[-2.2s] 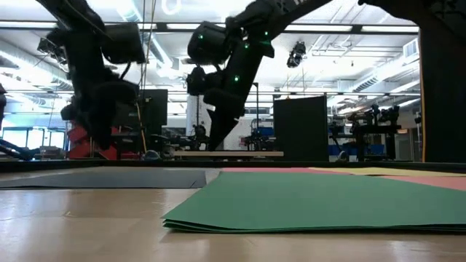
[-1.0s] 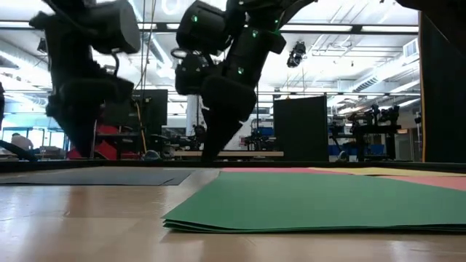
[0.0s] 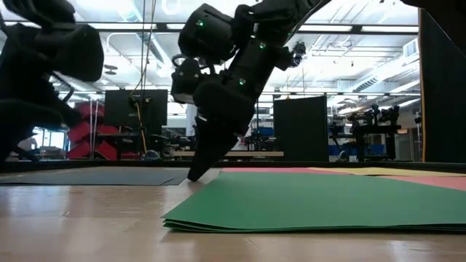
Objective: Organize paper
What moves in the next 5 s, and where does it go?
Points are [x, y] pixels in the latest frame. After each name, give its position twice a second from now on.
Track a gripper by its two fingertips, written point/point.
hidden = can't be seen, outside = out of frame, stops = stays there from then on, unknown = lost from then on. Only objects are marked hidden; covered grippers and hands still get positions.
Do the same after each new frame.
gray paper stack: [103, 177] [103, 177] [103, 177] [102, 177] [104, 176] [106, 176] [108, 176] [111, 177] [132, 175] [140, 172] [146, 171]
robot's left gripper: outside outside outside outside outside [1, 176]/[1, 176] [50, 159]/[50, 159] [65, 177]/[65, 177] [90, 183]/[90, 183] [110, 178]/[110, 178] [118, 176]/[118, 176]
robot's right gripper: [192, 179]/[192, 179] [193, 182]/[193, 182] [190, 182]/[190, 182] [186, 181]/[186, 181] [189, 182]/[189, 182] [193, 184]/[193, 184] [190, 173]/[190, 173] [197, 125]/[197, 125] [219, 87]/[219, 87] [247, 80]/[247, 80] [250, 88]/[250, 88]

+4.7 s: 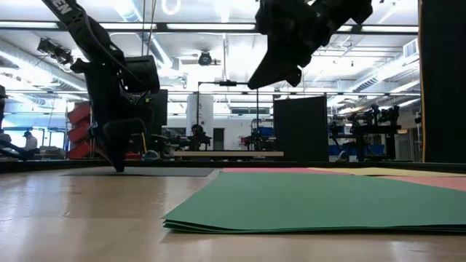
robot's left gripper: [115, 177]/[115, 177] [122, 175]/[122, 175] [125, 174]/[125, 174] [130, 167]/[130, 167] [137, 141]/[137, 141] [151, 22]/[151, 22] [140, 72]/[140, 72] stops
robot's right gripper: [249, 86]/[249, 86] [250, 88]/[250, 88] [250, 88]/[250, 88] [250, 88]/[250, 88] [249, 66]/[249, 66] [312, 1]/[312, 1] [353, 78]/[353, 78] [354, 93]/[354, 93] [354, 98]/[354, 99] stops

